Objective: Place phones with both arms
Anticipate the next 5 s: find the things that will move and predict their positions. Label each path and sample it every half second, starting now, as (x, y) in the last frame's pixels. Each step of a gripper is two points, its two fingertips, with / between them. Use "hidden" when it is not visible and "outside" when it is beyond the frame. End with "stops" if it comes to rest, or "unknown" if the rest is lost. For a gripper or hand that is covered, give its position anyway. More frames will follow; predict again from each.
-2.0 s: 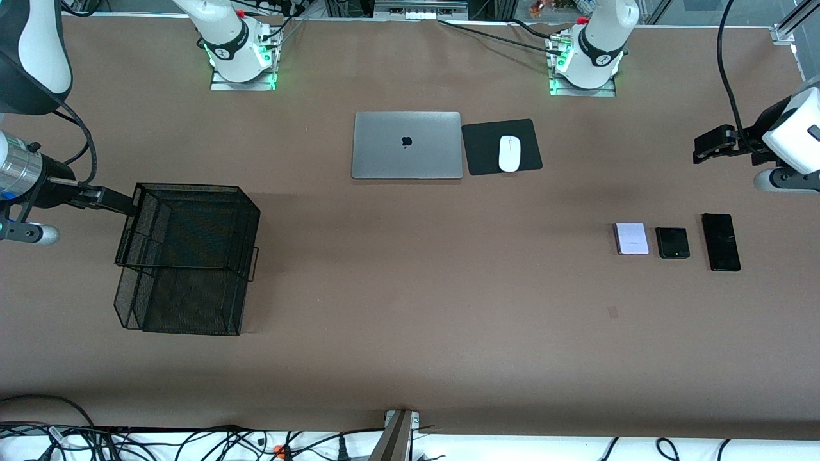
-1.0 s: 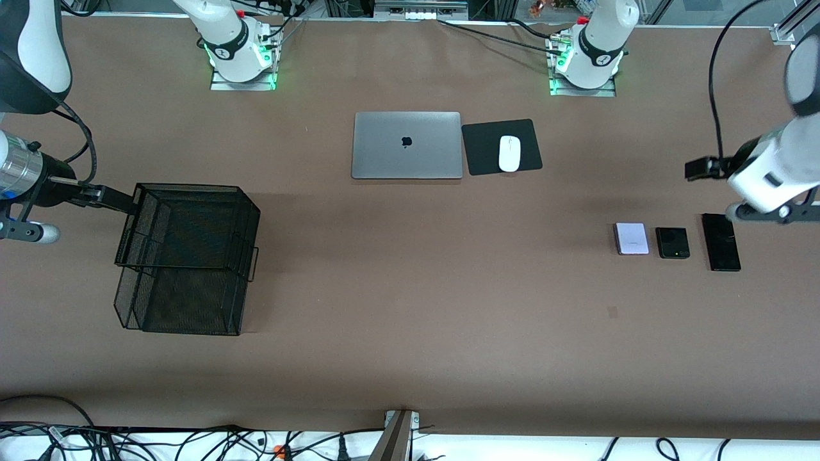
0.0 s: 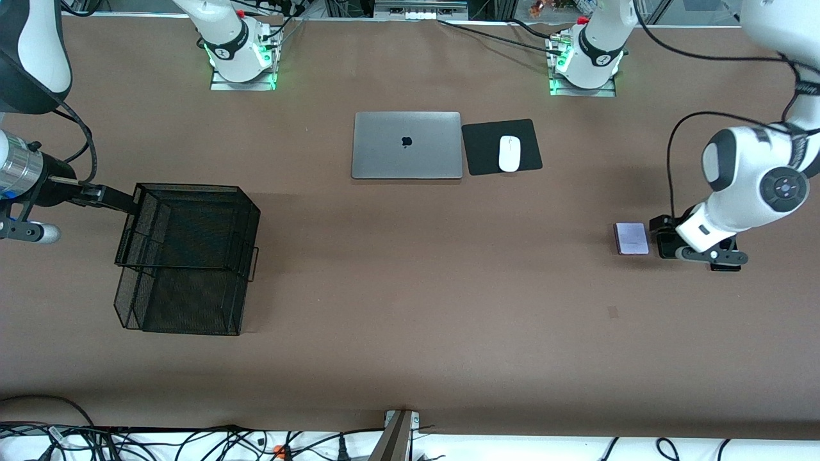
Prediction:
lilac folded phone: (632, 238) (632, 238) (632, 238) (632, 238) (631, 239) (626, 245) (556, 250) hidden hidden hidden (396, 248)
robot's left gripper: (654, 232)/(691, 235) (626, 244)/(660, 246) (615, 248)/(648, 249) (613, 247)/(644, 248) (615, 247)/(644, 247) (613, 255)/(643, 253) (528, 262)/(557, 257) (429, 246)/(458, 241) (383, 251)/(411, 249) (379, 259)/(411, 254) (387, 265)/(420, 255)

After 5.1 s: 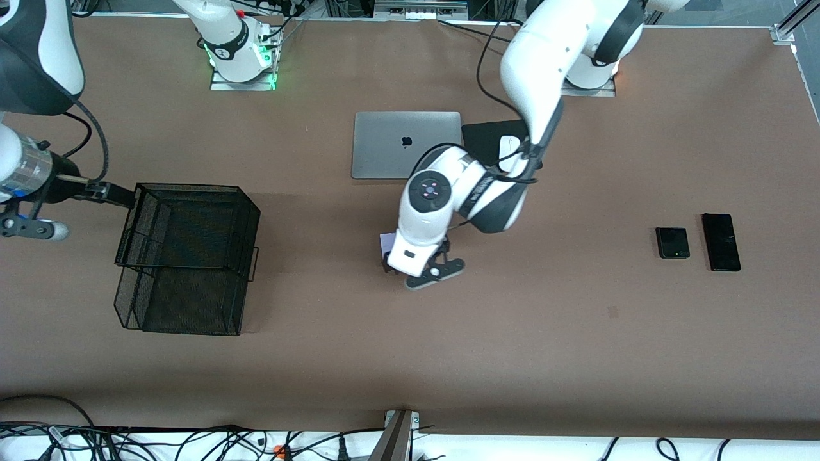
black square folded phone: (673, 242) (673, 242) (673, 242) hidden (673, 242) (673, 242) (673, 242) (672, 243) (671, 248) (671, 253) (630, 261)
robot's left gripper: (395, 268)/(429, 257) (472, 259)/(508, 253) (569, 262)/(607, 264) (642, 249)/(680, 253) (645, 238)/(680, 241) (660, 240)/(694, 240) (657, 244)/(690, 243) (656, 248)/(687, 245) (659, 249)/(686, 246) (662, 250)/(689, 248) (620, 267)/(647, 263)
robot's right gripper: (85, 197)/(131, 205) (168, 193)/(212, 195) (300, 217)/(339, 211) (354, 233)/(389, 226) (372, 240)/(405, 234) (374, 247)/(406, 240) (376, 253)/(408, 246) (378, 255)/(410, 247) (378, 256)/(408, 249) (338, 270)/(370, 267) (167, 240)/(207, 240)

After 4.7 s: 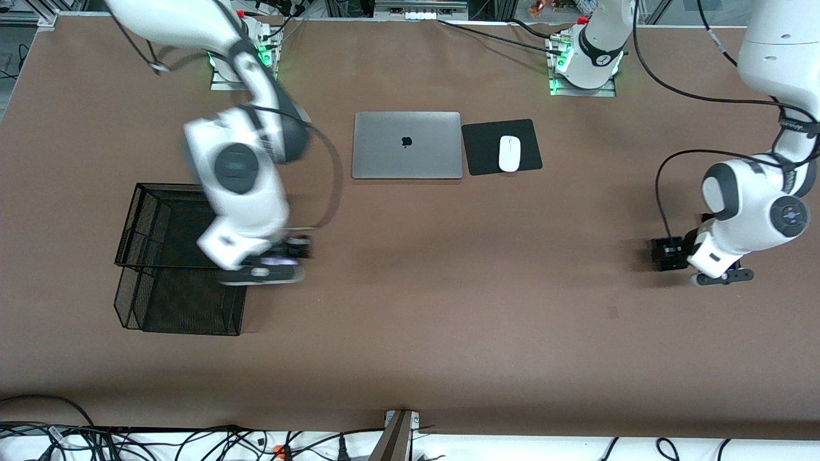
black square folded phone: (670, 255) (592, 267) hidden hidden hidden (381, 238) stops
robot's left gripper: (654, 258)/(681, 255) (578, 271)/(605, 265) (484, 260)/(512, 253) (403, 246)/(431, 244) (369, 241)/(396, 242) (363, 240)/(395, 240) (371, 246)/(406, 241) (456, 239)/(492, 237) (571, 246)/(609, 251) (660, 254)/(699, 263) (706, 246)/(745, 251)
robot's right gripper: (255, 262)/(292, 261) (134, 228)/(172, 228) (140, 216)/(174, 218) (140, 223)/(174, 225) (144, 228)/(176, 231) (131, 234)/(170, 237) (114, 232)/(156, 236) (154, 225)/(197, 228) (278, 210)/(317, 215) (366, 224)/(401, 230) (365, 238)/(400, 241)

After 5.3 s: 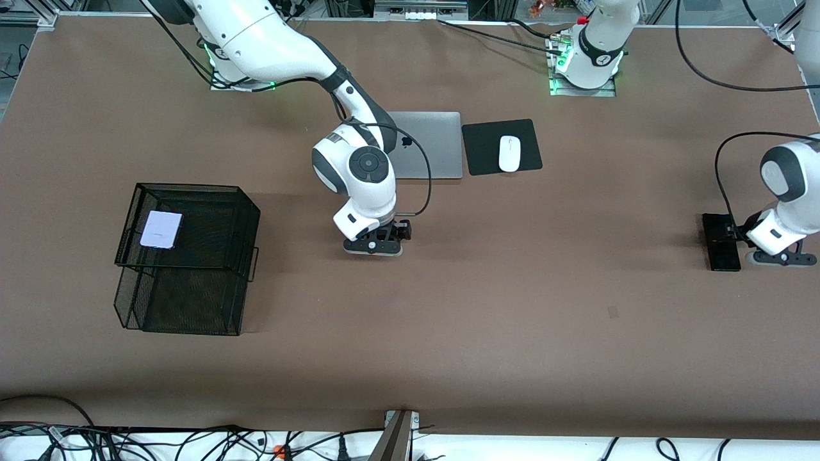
black square folded phone: (381, 238) (381, 238) (381, 238) (381, 239) (334, 258) (296, 273) hidden hidden (161, 300) (164, 300) (169, 301)
long black smartphone: (721, 242) (721, 242) (721, 242) (721, 242) (721, 242) (722, 243) (724, 245) (708, 254) (633, 267) (521, 262) (449, 252)
robot's left gripper: (712, 242)/(748, 244) (707, 239)/(740, 238) (703, 240)/(735, 239) (705, 240)/(737, 239) (704, 242)/(735, 240) (708, 243)/(733, 242) (708, 244)/(733, 242) (706, 254)/(732, 250) (616, 270)/(644, 268) (505, 262)/(533, 258) (429, 248)/(456, 243)
robot's right gripper: (363, 239)/(397, 241) (361, 234)/(394, 236) (363, 231)/(395, 233) (368, 235)/(395, 236) (346, 253)/(374, 256) (217, 271)/(254, 272) (139, 285)/(177, 282) (137, 293)/(174, 290) (142, 299)/(178, 297) (147, 296)/(179, 296) (148, 296)/(185, 296)

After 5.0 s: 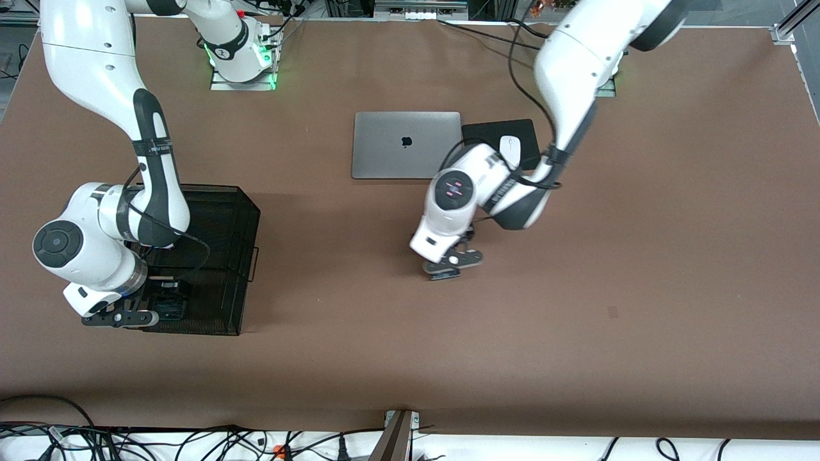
long black smartphone: (445, 251) (415, 247) (386, 243) (381, 242) (381, 242) (381, 242) (381, 242) (381, 242) (381, 242) (375, 246) (321, 247)
robot's left gripper: (424, 247)/(452, 242) (374, 239)/(401, 237) (366, 239)/(395, 238) (369, 247)/(404, 242) (464, 270)/(503, 263) (587, 282)/(629, 279) (679, 271)/(729, 268) (694, 226)/(747, 224) (680, 196)/(730, 196) (663, 191)/(711, 192) (670, 188)/(719, 189)
robot's right gripper: (148, 296)/(185, 296) (144, 297)/(182, 297) (131, 272)/(172, 270) (160, 256)/(202, 256) (268, 239)/(309, 244) (347, 239)/(384, 242) (360, 243)/(394, 245) (363, 241)/(396, 243) (364, 239)/(397, 240) (369, 243)/(395, 243) (308, 251)/(339, 252)

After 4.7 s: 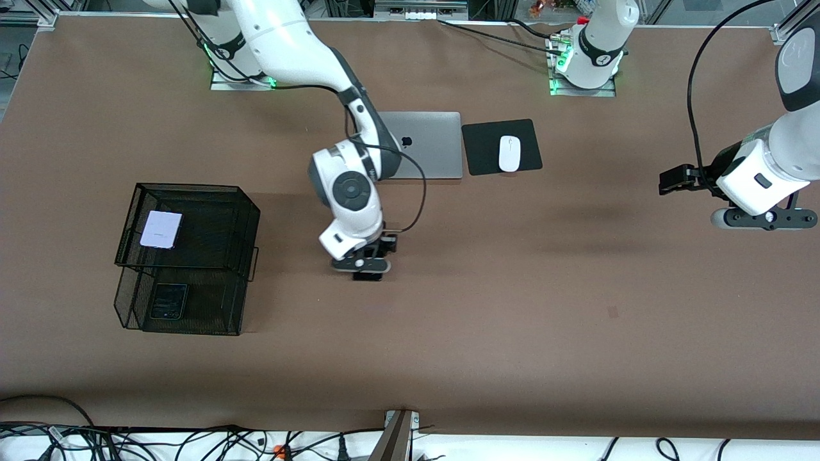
long black smartphone: (369, 251) (275, 242) (202, 230) stops
robot's left gripper: (662, 189)/(710, 190) (675, 179)/(725, 180) (674, 164)/(724, 165) (685, 166)/(736, 166) stops
robot's right gripper: (357, 250)/(384, 252) (246, 241)/(281, 242) (182, 231)/(216, 232) (187, 223)/(218, 224) (187, 223)/(218, 225) (181, 225)/(218, 228) (159, 217)/(202, 218) (111, 191)/(158, 193) (104, 205)/(150, 204) (107, 212)/(154, 210) (97, 204)/(143, 206)

